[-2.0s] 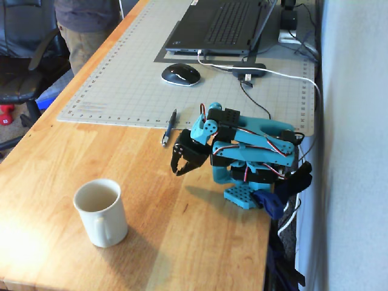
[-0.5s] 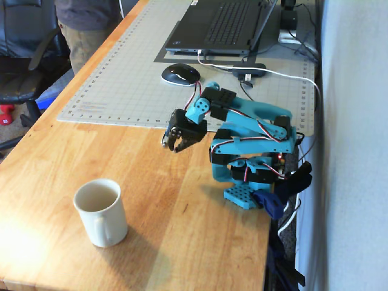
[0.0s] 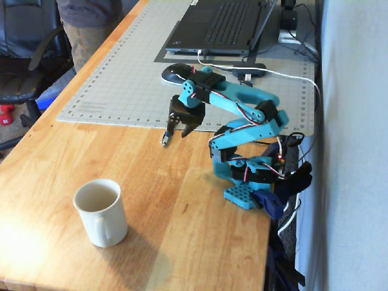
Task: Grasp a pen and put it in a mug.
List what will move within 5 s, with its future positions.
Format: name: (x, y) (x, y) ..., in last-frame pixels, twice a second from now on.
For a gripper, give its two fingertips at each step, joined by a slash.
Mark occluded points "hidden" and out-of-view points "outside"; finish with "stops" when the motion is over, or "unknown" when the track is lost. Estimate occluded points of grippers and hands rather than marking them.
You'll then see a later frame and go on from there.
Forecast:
blue pen: (169, 127) (169, 127) (169, 127) (169, 127) (169, 127) (170, 127) (161, 121) (136, 110) (105, 102) (90, 130) (91, 140)
gripper: (180, 138)/(172, 137) (175, 130)/(165, 128) (174, 132)/(165, 130) (173, 135)/(164, 133) (172, 134)/(163, 133) (172, 134)/(168, 133) (162, 133)/(159, 133) (136, 112)/(133, 111) (106, 106)/(105, 102) (86, 132)/(85, 129) (87, 141)/(86, 138)

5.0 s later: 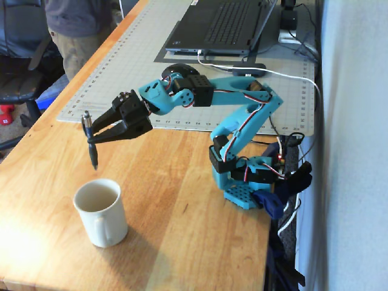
blue pen: (91, 140) (93, 165) (92, 187) (90, 199) (89, 201) stops
gripper: (87, 141)/(86, 138) (88, 168)/(87, 166) (89, 185)/(86, 179) (86, 171)/(78, 151) (115, 143)/(106, 132) (155, 150)/(145, 143) (168, 168)/(158, 161) (177, 174)/(167, 168) (177, 174)/(167, 168) (177, 174)/(174, 172) (177, 174)/(175, 172)

